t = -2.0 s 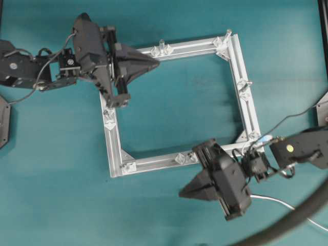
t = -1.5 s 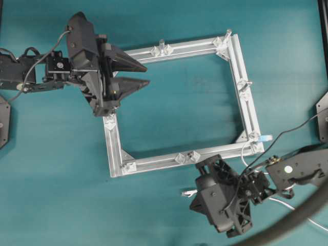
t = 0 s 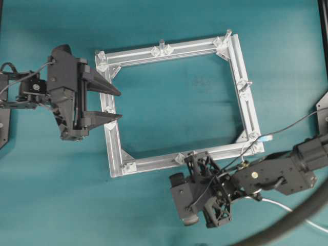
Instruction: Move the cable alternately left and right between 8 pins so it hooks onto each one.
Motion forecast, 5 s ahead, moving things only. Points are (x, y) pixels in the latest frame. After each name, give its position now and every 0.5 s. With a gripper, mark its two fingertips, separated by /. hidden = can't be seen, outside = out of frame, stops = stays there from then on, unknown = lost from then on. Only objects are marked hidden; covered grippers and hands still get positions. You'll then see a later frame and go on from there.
white cable: (287, 187) (290, 184) (289, 180) (276, 175) (263, 173) (255, 174) (249, 174) (243, 172) (239, 170) (233, 165) (222, 159)
robot's left gripper: (117, 86)/(118, 119) (89, 91)/(88, 125) (62, 90)/(59, 124) (42, 90)/(38, 125) (41, 91)/(38, 126) stops
robot's right gripper: (187, 201)/(184, 192) (204, 194)/(203, 187) (209, 151)/(213, 144) (164, 127)/(168, 121) (144, 130)/(145, 123) (143, 173)/(143, 165) (124, 218)/(124, 210) (90, 188)/(93, 180) (94, 148)/(99, 142) (119, 125)/(124, 120) (121, 91)/(125, 86)

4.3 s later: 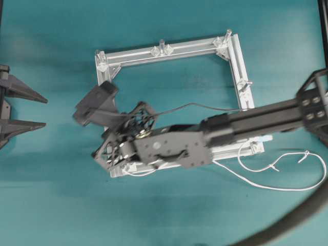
white cable: (237, 168) (226, 161) (217, 156) (208, 154) (197, 154) (188, 153) (186, 151) (184, 150) (181, 146) (178, 142) (173, 134)
robot's right gripper: (108, 133)/(114, 128) (123, 105)/(127, 100) (105, 86)/(109, 81) (85, 74)/(89, 68) (74, 54)/(78, 47) (79, 33)/(83, 28) (92, 31)/(97, 26) (96, 49)/(100, 43) (105, 75)/(109, 69) (133, 74)/(137, 68) (156, 68)/(161, 62)

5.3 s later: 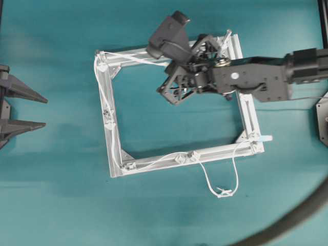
white cable: (169, 129) (164, 119) (162, 112) (161, 107) stops
robot's right gripper: (167, 69)/(172, 63) (203, 54)/(208, 49) (224, 43)/(229, 38) (234, 25)/(239, 19) (238, 26)/(243, 20) (238, 37)/(243, 31) (236, 47)/(241, 42) (229, 63)/(234, 59) (233, 68)/(238, 65) (230, 70)/(242, 63) (227, 73)/(245, 61)

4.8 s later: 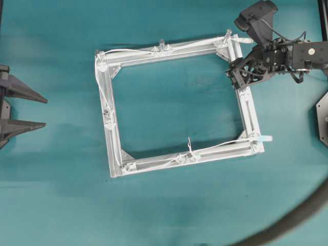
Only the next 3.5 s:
robot's right gripper: (227, 73)/(245, 61) (228, 68)/(246, 56) (226, 74)/(239, 60) (243, 88)/(248, 65) (273, 98)/(274, 73) (278, 107)/(278, 82) stops

